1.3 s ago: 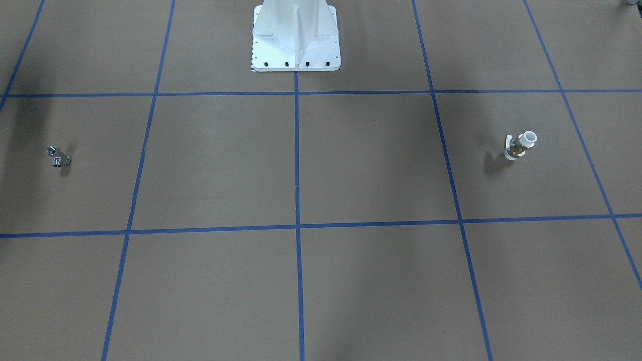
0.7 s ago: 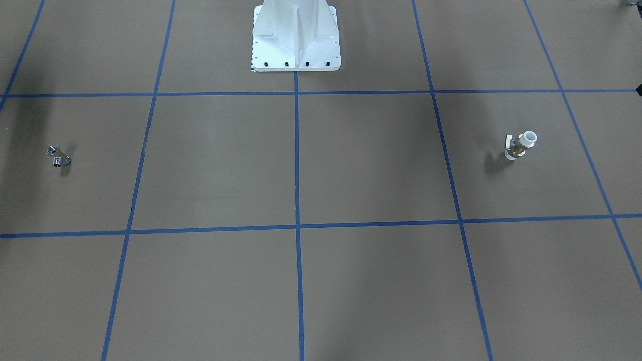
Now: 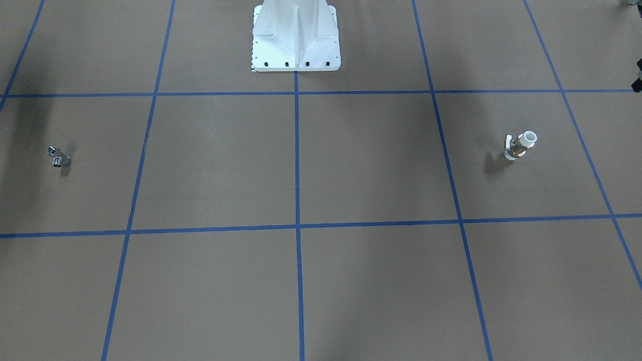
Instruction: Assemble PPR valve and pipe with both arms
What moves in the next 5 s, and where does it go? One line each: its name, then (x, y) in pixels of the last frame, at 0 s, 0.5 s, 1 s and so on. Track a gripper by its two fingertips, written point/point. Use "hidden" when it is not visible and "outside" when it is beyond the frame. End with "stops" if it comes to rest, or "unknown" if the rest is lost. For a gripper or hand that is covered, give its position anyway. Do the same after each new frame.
white PPR valve with brass body: (520, 145) (520, 145) (520, 145) (520, 145) (520, 145) (520, 145) (515, 142) (508, 136) (483, 136) (419, 149) (338, 169)
robot's left gripper: outside/(636, 90) (637, 103)/(598, 99) (594, 117)/(557, 113) (566, 129)/(530, 124) (550, 139)/(516, 134) (545, 142)/(513, 137) (533, 143)/(520, 141) (525, 136)/(512, 133) (505, 128)/(491, 126) (424, 128)/(409, 127) (333, 152)/(317, 154)

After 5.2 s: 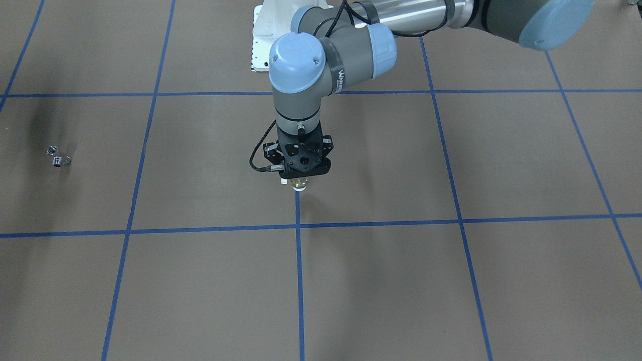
robot's left gripper: (309, 168)/(294, 170) (293, 178)/(279, 181) (300, 181)/(286, 184) (302, 182)/(288, 185) (303, 183)/(289, 185) (302, 183)/(288, 185) (301, 183)/(287, 185) (304, 183)/(285, 186) (310, 174)/(286, 177) (369, 144)/(344, 145) (426, 141)/(402, 142)
robot's right gripper: outside outside outside outside outside outside outside outside outside (10, 159)/outside (62, 151)/(26, 155)

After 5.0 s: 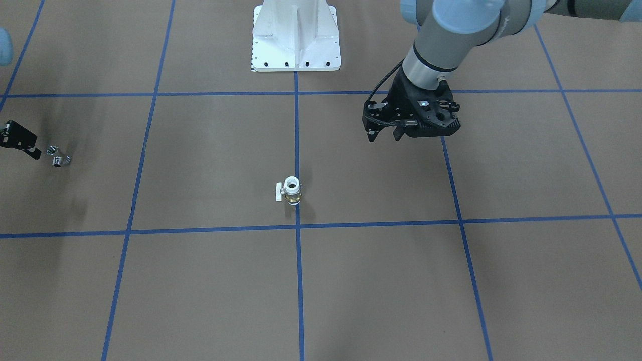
small chrome pipe fitting: (59, 157) (59, 157) (59, 157) (62, 161) (71, 171) (80, 182) hidden hidden hidden hidden hidden
robot's left gripper: (423, 141)/(400, 142) (456, 142)/(431, 143) (456, 142)/(432, 143) (455, 142)/(431, 142) (455, 141)/(430, 141) (464, 138)/(440, 138) (488, 142)/(463, 141) (497, 143)/(472, 142) stops
robot's right gripper: (61, 151)/(25, 155) (79, 151)/(46, 155) (75, 151)/(48, 154) (68, 152)/(56, 154) (58, 152)/(48, 154) (82, 173)/(71, 174) (176, 184)/(164, 183) (279, 189)/(267, 186) (297, 181)/(286, 178) (297, 178)/(286, 175) (299, 175)/(288, 173)

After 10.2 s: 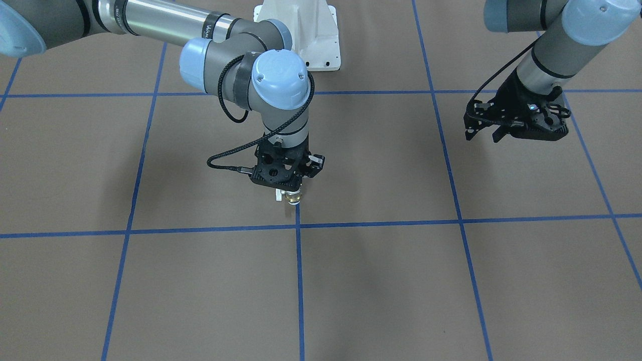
robot's left gripper: (494, 140)/(468, 138) (493, 139)/(468, 137) (493, 139)/(468, 137) (499, 140)/(473, 137) (562, 135)/(521, 130) (621, 123)/(579, 116) outside/(619, 114) outside/(625, 114) outside/(628, 117) outside outside
robot's right gripper: (300, 182)/(285, 178) (302, 182)/(283, 178) (312, 175)/(279, 169) (258, 164)/(218, 158) (136, 165)/(93, 164) (6, 154)/outside outside outside outside outside outside

